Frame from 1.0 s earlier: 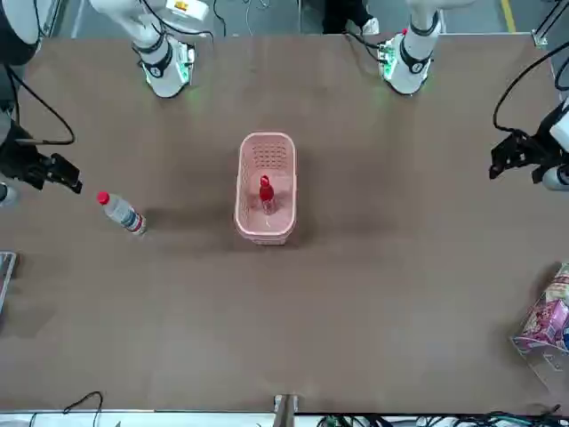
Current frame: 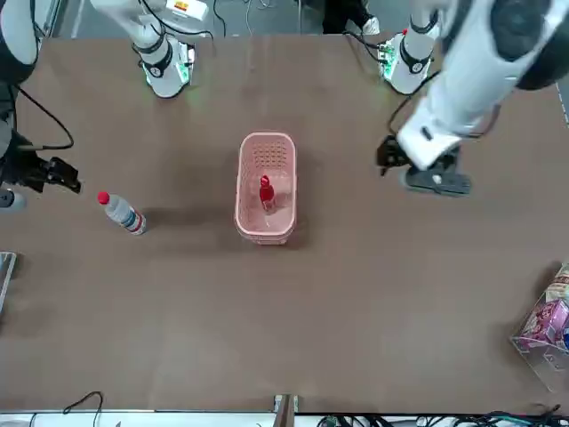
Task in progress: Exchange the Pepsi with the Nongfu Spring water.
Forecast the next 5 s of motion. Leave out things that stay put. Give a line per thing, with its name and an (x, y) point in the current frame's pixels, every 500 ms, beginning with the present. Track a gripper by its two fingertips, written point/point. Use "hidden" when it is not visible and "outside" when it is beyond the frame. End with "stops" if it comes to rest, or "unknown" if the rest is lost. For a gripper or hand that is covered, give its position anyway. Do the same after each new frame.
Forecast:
small red cola bottle: (267, 195) (267, 195) (267, 195) (267, 195) (267, 195) (266, 195) (266, 186) (281, 168) (334, 179) (395, 206) (432, 210)
clear water bottle with red cap: (123, 213) (123, 213) (123, 213) (123, 213) (123, 213) (123, 213) (122, 214) (122, 214) (126, 212) (141, 202) (201, 159)
left gripper: (77, 193)/(80, 183) (84, 208)/(86, 198) (108, 213)/(111, 201) (111, 207)/(116, 197) (111, 205)/(118, 196) (107, 206)/(117, 198) (102, 205)/(112, 198) (101, 205)/(110, 197) (106, 204)/(113, 196) (122, 196)/(128, 188) (183, 144)/(196, 138)
right gripper: (382, 176)/(379, 165) (288, 165)/(285, 153) (264, 176)/(282, 175) (260, 183)/(277, 182) (259, 186)/(274, 185) (260, 185)/(272, 185) (260, 174)/(271, 173) (275, 149)/(288, 148) (330, 165)/(341, 164) (403, 201)/(396, 194) (446, 202)/(440, 194)

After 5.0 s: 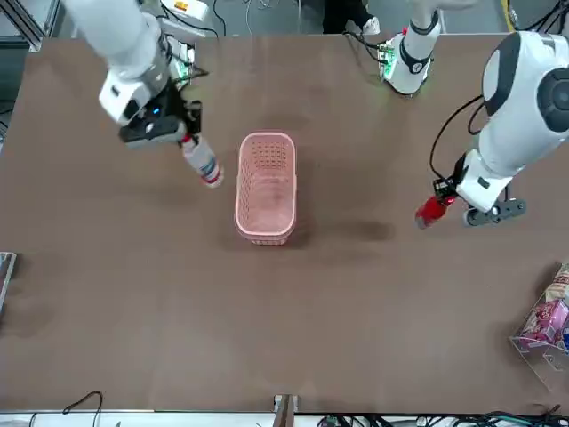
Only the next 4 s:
small red cola bottle: (432, 210) (427, 222) (426, 222) (424, 222) stops
clear water bottle with red cap: (201, 159) (260, 150) (271, 178) (272, 188) stops
left gripper: (183, 144)/(196, 138) (247, 136)/(262, 133) (263, 169)/(277, 166) (265, 179)/(278, 176) (262, 180)/(280, 177) (254, 184)/(274, 179) (224, 212)/(228, 197) (150, 241)/(153, 227) (90, 184)/(92, 174)
right gripper: (446, 202)/(440, 194) (438, 214)/(432, 207) (438, 215)/(431, 208) (434, 216)/(427, 209) (430, 215)/(423, 207) (438, 207)/(432, 198) (473, 189)/(471, 179) (482, 164)/(480, 154) (476, 154)/(474, 144)

